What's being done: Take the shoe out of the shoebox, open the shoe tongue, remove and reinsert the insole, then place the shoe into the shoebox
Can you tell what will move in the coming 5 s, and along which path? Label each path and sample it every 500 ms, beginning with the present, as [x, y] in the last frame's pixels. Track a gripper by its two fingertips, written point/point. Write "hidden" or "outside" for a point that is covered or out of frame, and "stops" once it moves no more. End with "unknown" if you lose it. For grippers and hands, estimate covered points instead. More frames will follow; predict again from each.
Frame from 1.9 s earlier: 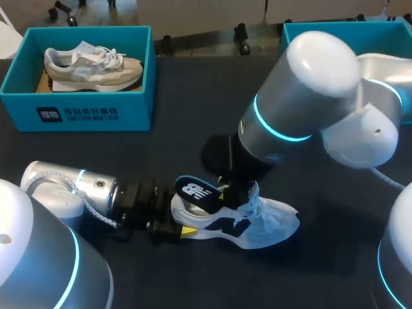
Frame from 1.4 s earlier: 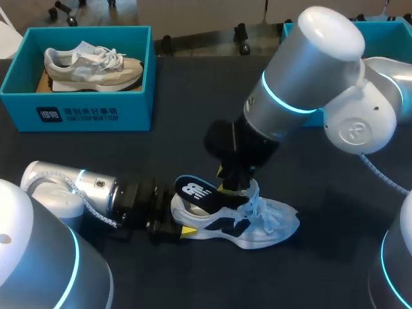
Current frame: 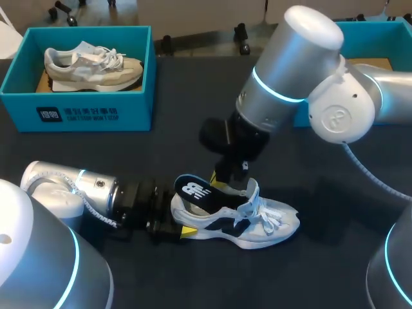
robot's right gripper: [215, 185]/[215, 185] [212, 190]/[212, 185] [212, 193]/[212, 183] [210, 199]/[211, 188] [206, 200]/[207, 190] [207, 199]/[207, 199] [214, 187]/[214, 187] [219, 185]/[219, 174] [216, 188]/[216, 178] [213, 192]/[213, 183] [211, 196]/[210, 191]

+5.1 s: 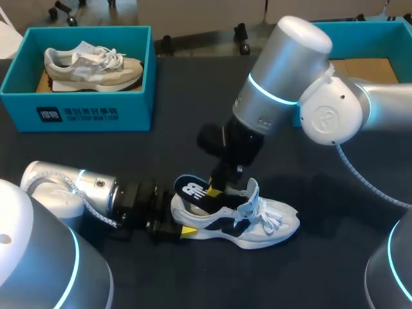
black insole: [225, 206] [222, 205] [218, 204] [215, 202] [215, 202] [214, 202] [212, 201] [210, 200] [204, 195] [198, 191] [191, 181]
robot's right gripper: [210, 195]/[210, 193] [207, 193]/[207, 193] [203, 193]/[203, 193] [200, 196]/[199, 189] [208, 201]/[207, 193] [207, 201]/[206, 194] [203, 201]/[203, 200] [200, 199]/[200, 198] [192, 193]/[192, 192] [187, 190]/[187, 189] [177, 180]/[177, 179]

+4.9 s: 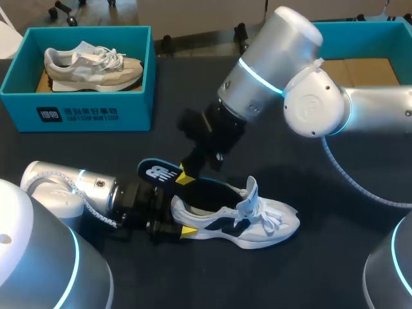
black insole: [191, 185] [191, 167] [196, 165] [193, 133] [211, 108] [235, 102] [264, 89] [295, 76] [305, 79] [319, 86] [335, 93]
robot's right gripper: [179, 183]/[179, 182] [177, 162]/[177, 161] [183, 158]/[182, 157] [177, 125]/[177, 124] [207, 97]/[207, 96] [216, 96]/[216, 95] [251, 73]/[251, 73] [288, 62]/[288, 61] [296, 62]/[295, 61] [319, 70]/[319, 70] [339, 76]/[338, 76]

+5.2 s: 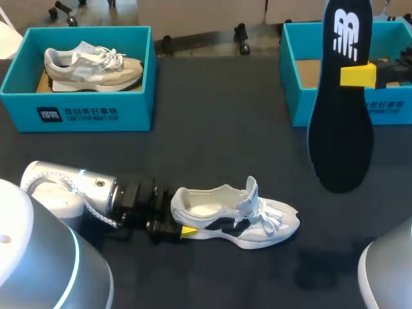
robot's left gripper: [200, 203]/[197, 229] [197, 201]/[192, 230] [184, 199]/[176, 228] [176, 193]/[166, 222] [181, 186]/[171, 217] [180, 185]/[169, 216] [177, 175]/[169, 206] [179, 175]/[171, 205] [194, 168]/[188, 200] [210, 170]/[203, 202] [233, 175]/[229, 205]

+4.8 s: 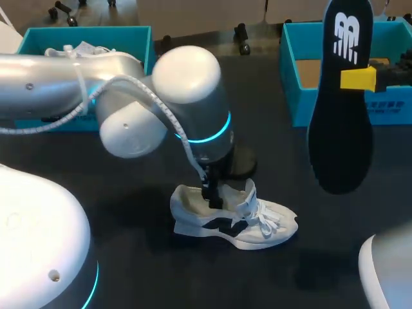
white sneaker with black logo: [233, 217] [233, 217] [233, 217] [230, 210] [220, 203] [214, 200] [211, 200] [209, 201] [208, 202] [208, 205] [209, 209]
robot's left gripper: [225, 173]/[220, 205] [234, 179]/[232, 202] [228, 187]/[226, 196] [229, 184]/[229, 186] [220, 177]/[218, 179] [215, 170]/[213, 172] [215, 177]/[212, 178] [218, 173]/[215, 173] [216, 177]/[214, 177] [215, 182]/[213, 182] [220, 186]/[218, 186]

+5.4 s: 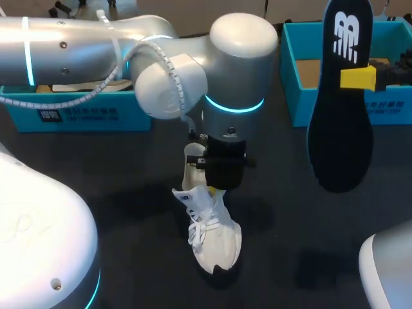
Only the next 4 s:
white sneaker with black logo: [210, 212] [212, 220] [216, 222] stops
robot's left gripper: [217, 190]/[215, 190] [218, 200]/[216, 200] [224, 204]/[221, 204] [244, 203]/[219, 203] [254, 158]/[217, 166] [240, 121]/[206, 139] [237, 99]/[212, 127] [232, 90]/[219, 124] [226, 84]/[222, 116]

